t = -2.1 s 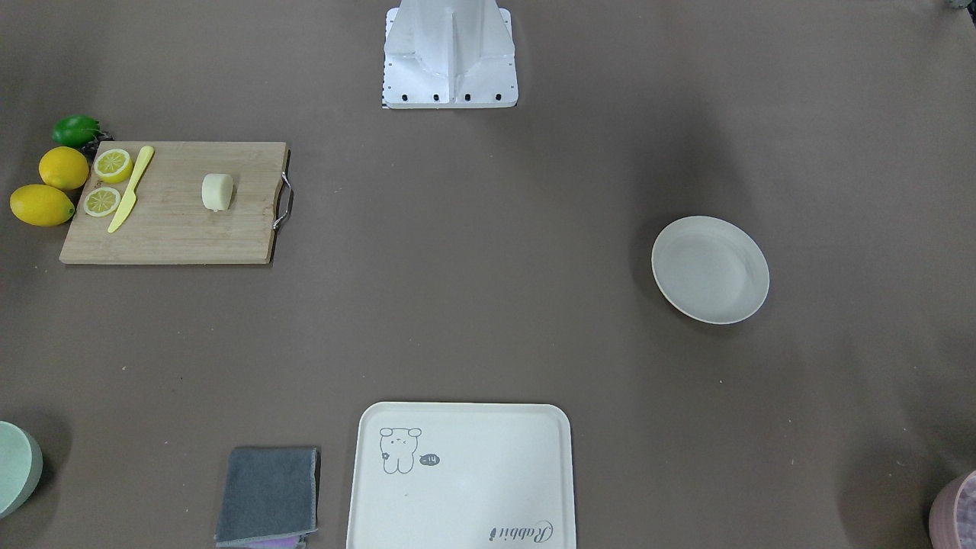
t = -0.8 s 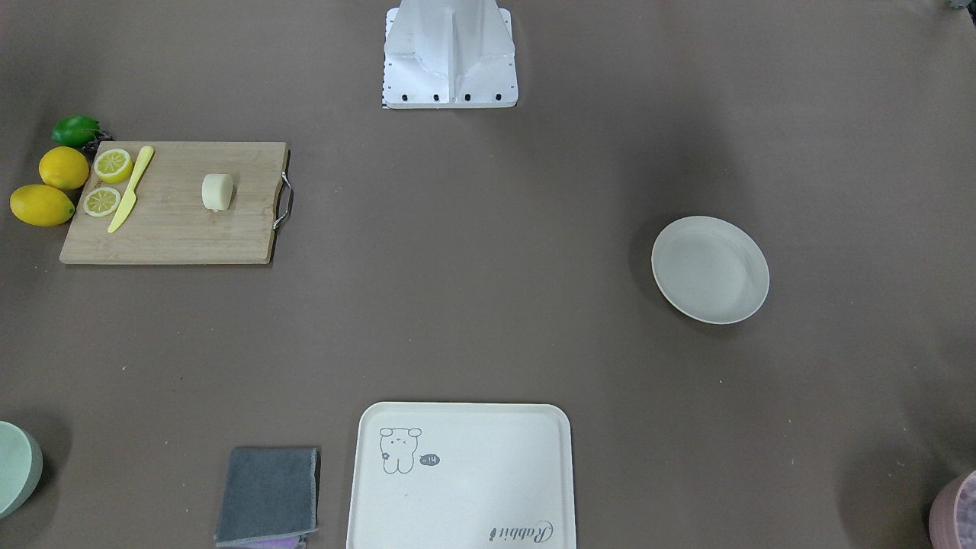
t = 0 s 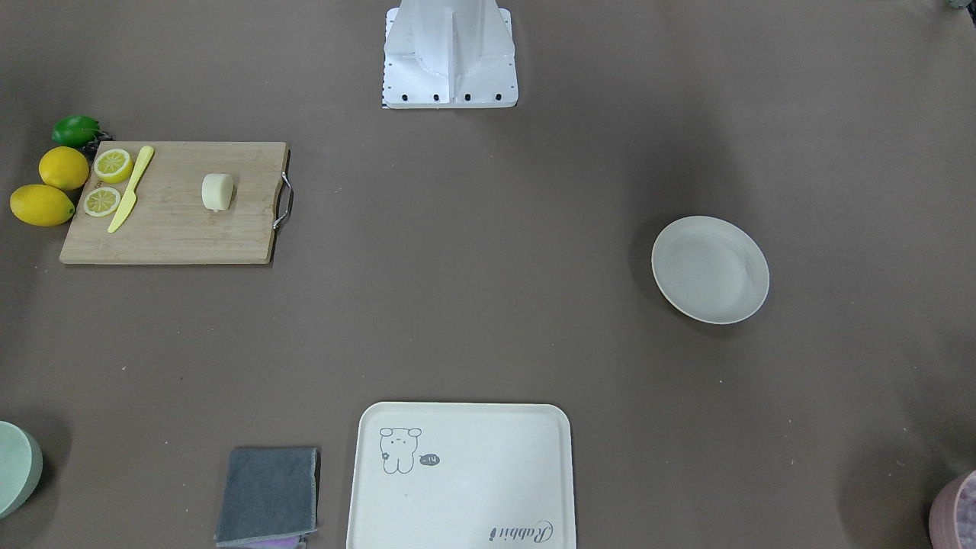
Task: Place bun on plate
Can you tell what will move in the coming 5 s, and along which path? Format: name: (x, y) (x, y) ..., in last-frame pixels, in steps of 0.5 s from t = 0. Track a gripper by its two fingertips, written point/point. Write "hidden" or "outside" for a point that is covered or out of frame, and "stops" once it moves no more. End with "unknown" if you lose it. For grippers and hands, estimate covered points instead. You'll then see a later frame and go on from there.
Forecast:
round white plate: (711, 270) (711, 270) (711, 270) (708, 269) (706, 269) (701, 270) (687, 277) (672, 283) (607, 272) (522, 254) (474, 242)
robot's left gripper: outside outside/(972, 207) (892, 246)/(837, 226) (806, 270)/(759, 255) (765, 286)/(728, 273) (756, 284)/(745, 280) (753, 284)/(751, 284) (714, 295)/(712, 294) (603, 289)/(601, 288) (538, 251)/(537, 251) (517, 235)/(515, 235)
robot's right gripper: outside outside outside outside (6, 239)/outside stops

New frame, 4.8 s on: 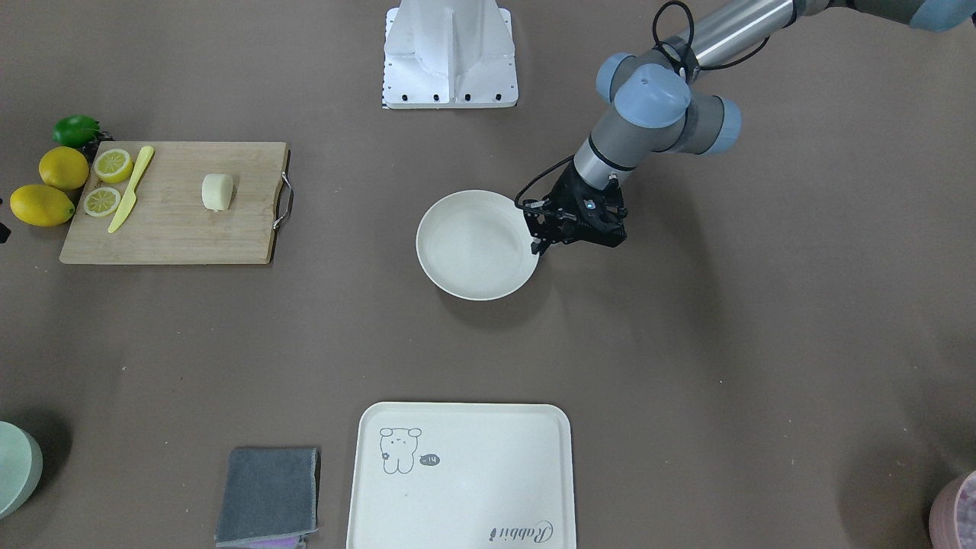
round white plate: (477, 244) (471, 240) (464, 236) (458, 232) stops
small white bun: (217, 192) (217, 192) (217, 192) (217, 192) (217, 192) (217, 192) (217, 192) (217, 192) (250, 195) (284, 198) (336, 205)
robot's left gripper: (522, 239)/(520, 238) (516, 234)/(513, 233) (546, 237)/(503, 225) (640, 242)/(588, 228) (800, 248)/(746, 239) (898, 247)/(843, 240) stops
robot's right gripper: (4, 238)/outside (4, 238)/outside (10, 237)/outside (72, 240)/(10, 245) (148, 213)/(88, 212) (219, 199)/(164, 193) (248, 187)/(196, 184) (236, 191)/(187, 189) (237, 195)/(203, 194) (266, 197)/(253, 197) (365, 212)/(350, 211)

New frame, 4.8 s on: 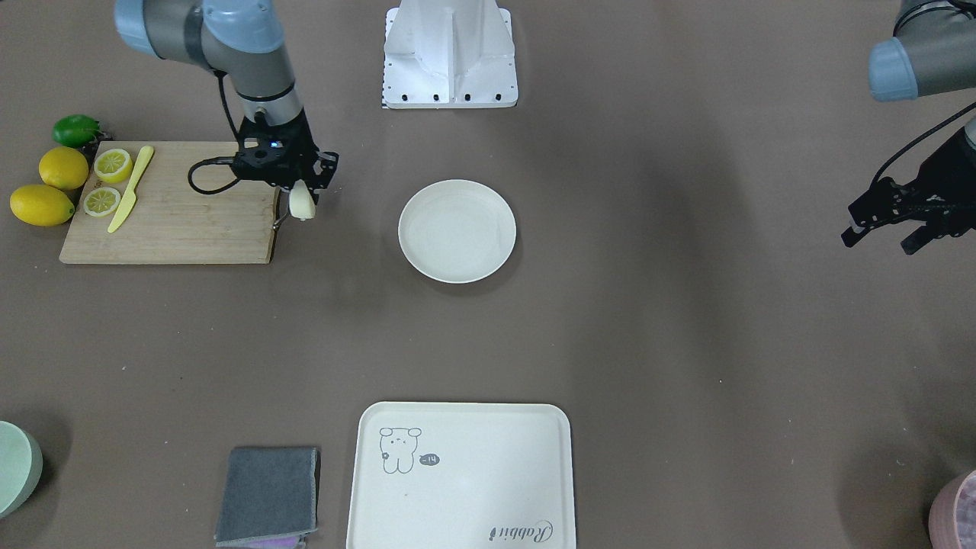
small white bun: (302, 200) (372, 211) (442, 222) (460, 224) stops
robot's left gripper: (902, 249)/(847, 242) (920, 249)/(865, 244) (963, 242)/(909, 238) (970, 239)/(916, 236) outside/(924, 235) outside outside outside stops
robot's right gripper: (314, 203)/(299, 202) (412, 220)/(396, 219) (466, 227)/(449, 226) (477, 219)/(447, 218) (490, 214)/(439, 213) (420, 245)/(362, 244) (211, 265)/(143, 270) outside outside outside outside

